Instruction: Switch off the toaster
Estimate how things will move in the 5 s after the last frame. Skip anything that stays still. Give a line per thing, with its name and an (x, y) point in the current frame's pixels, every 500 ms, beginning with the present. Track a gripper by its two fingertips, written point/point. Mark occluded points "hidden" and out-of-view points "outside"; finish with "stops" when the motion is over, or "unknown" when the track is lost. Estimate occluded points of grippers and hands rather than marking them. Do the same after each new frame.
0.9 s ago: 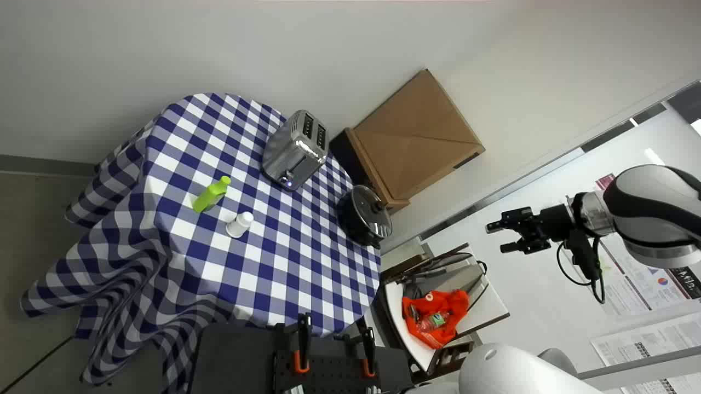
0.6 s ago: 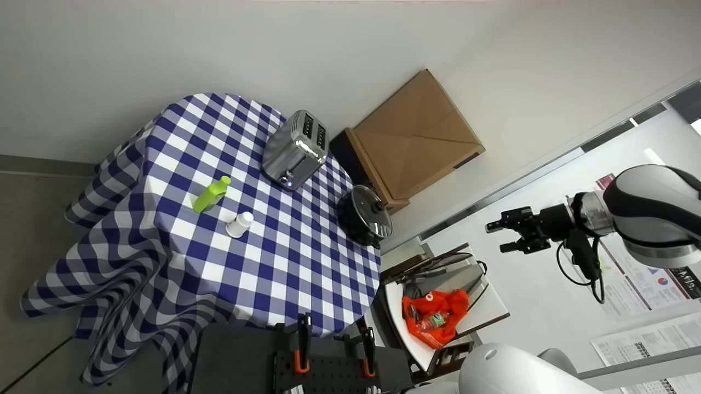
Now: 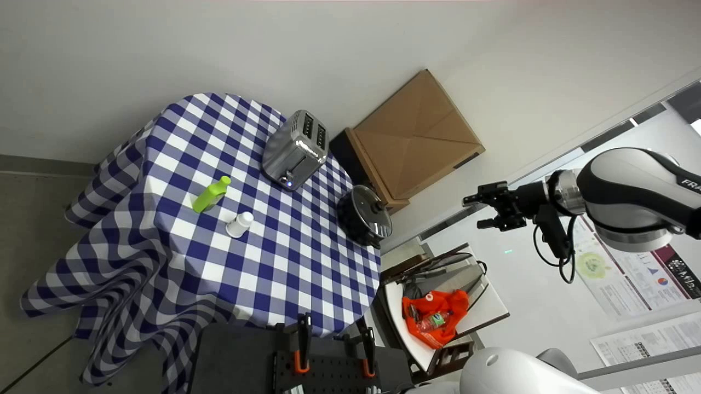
gripper: (478, 225)/(463, 205) (444, 200)/(435, 190) (406, 191)/(405, 191) (373, 195)/(373, 195) (343, 199)/(343, 199) (322, 205)/(321, 205) (302, 203)/(301, 203) (298, 202)/(298, 202) (309, 214)/(309, 214) (305, 208)/(305, 208) (299, 203)/(299, 203)

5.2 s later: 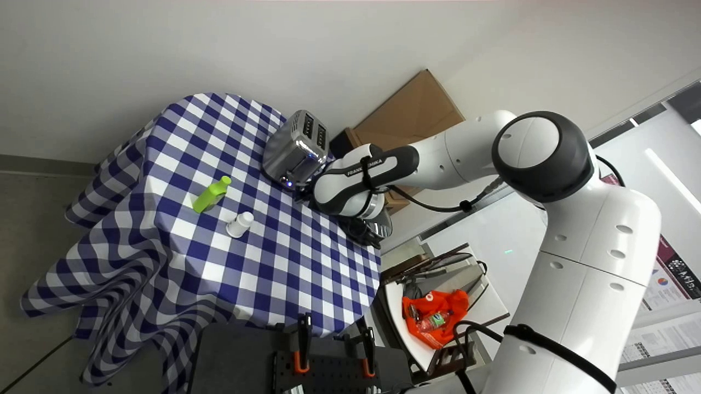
gripper: (297, 201)/(296, 201) (289, 190)/(289, 190) (285, 188)/(285, 188) (286, 187)/(286, 187) (286, 178)/(285, 178) (287, 176)/(286, 176) (299, 185)/(298, 185) (330, 183)/(330, 183) (364, 194)/(364, 194) (398, 202)/(391, 195) (401, 202)/(393, 194)

